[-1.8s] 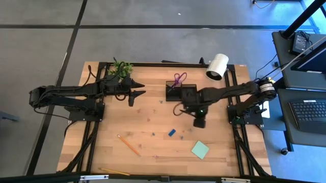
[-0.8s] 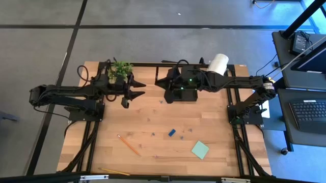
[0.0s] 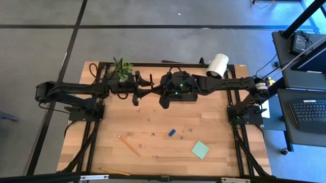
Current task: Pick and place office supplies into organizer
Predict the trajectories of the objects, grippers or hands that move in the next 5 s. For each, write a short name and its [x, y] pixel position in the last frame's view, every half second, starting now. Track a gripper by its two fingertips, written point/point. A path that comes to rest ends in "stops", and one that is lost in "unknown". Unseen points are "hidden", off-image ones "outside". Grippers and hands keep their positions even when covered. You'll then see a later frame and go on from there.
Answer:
black pen: [151, 83] [151, 83] [152, 83] [152, 84] [152, 85] [153, 87] [152, 84] [153, 90] stops
robot's left gripper: [154, 84]/[154, 90] [155, 85]/[155, 88] [155, 86]/[155, 87] [155, 87]/[155, 87] [155, 86]/[155, 87] [154, 80]/[155, 80] [153, 79]/[153, 78] [154, 84]/[154, 83] stops
robot's right gripper: [152, 92]/[152, 90] [152, 92]/[152, 91] [152, 91]/[152, 90] [153, 94]/[154, 90] [158, 101]/[161, 95] [158, 104]/[161, 99] [156, 99]/[160, 94] [152, 89]/[156, 84] [152, 89]/[154, 85] [150, 89]/[152, 85] [150, 88]/[151, 86]

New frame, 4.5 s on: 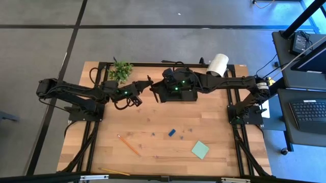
black pen: [153, 89] [153, 89] [153, 88] [154, 89] [157, 86] [166, 74] [169, 74] [169, 78] [170, 80] [170, 82] [170, 84]
robot's left gripper: [153, 82]/[153, 82] [153, 82]/[153, 82] [153, 82]/[153, 82] [153, 81]/[153, 81] [147, 78]/[148, 79] [137, 71]/[140, 74] [146, 84]/[147, 86] [148, 89]/[149, 91] stops
robot's right gripper: [150, 89]/[152, 85] [150, 88]/[151, 86] [151, 89]/[151, 88] [151, 89]/[151, 88] [154, 87]/[155, 86] [165, 71]/[166, 70] [168, 74]/[168, 73] [168, 79]/[169, 78] [169, 80]/[169, 79] [169, 83]/[169, 82] [170, 85]/[170, 83]

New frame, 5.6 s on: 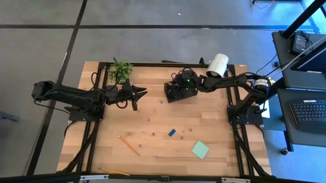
robot's right gripper: [169, 86]/[171, 83] [169, 83]/[172, 79] [177, 95]/[178, 89] [176, 118]/[174, 111] [176, 129]/[173, 123] [175, 135]/[171, 130] [175, 136]/[171, 132] [174, 135]/[173, 133] [171, 122]/[170, 120] [175, 98]/[175, 96] [175, 94]/[175, 92]

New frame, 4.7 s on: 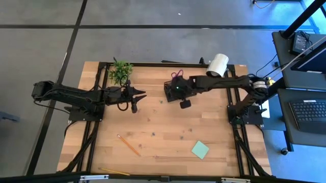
robot's right gripper: [175, 95]/[175, 93] [175, 95]/[174, 94] [175, 96]/[174, 95] [175, 97]/[174, 95] [175, 98]/[174, 94] [179, 101]/[179, 97] [185, 117]/[187, 113] [194, 138]/[197, 135] [206, 145]/[209, 142] [203, 146]/[206, 143] [201, 147]/[204, 145]

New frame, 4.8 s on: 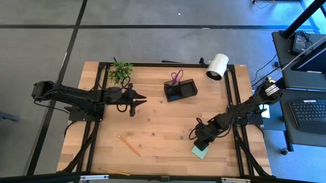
robot's left gripper: [147, 98]/[147, 101] [147, 98]/[147, 100] [147, 99]/[147, 101] [152, 114]/[151, 116] [168, 134]/[167, 136] [184, 151]/[183, 153] [187, 159]/[186, 160] [191, 154]/[190, 156] [191, 155]/[190, 157] stops

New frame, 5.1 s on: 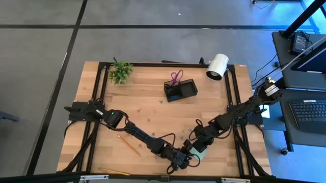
robot's left gripper: [194, 156]/[192, 158] [194, 154]/[192, 156] [192, 154]/[191, 156] [191, 154]/[189, 157] [192, 150]/[190, 154] stops
robot's right gripper: [199, 150]/[202, 147] [198, 151]/[201, 148] [196, 151]/[198, 148] [199, 149]/[201, 146] [199, 148]/[202, 146] [198, 149]/[201, 146] [196, 151]/[198, 148] [198, 154]/[200, 151] [197, 157]/[199, 154] [199, 158]/[202, 156] [194, 151]/[197, 149]

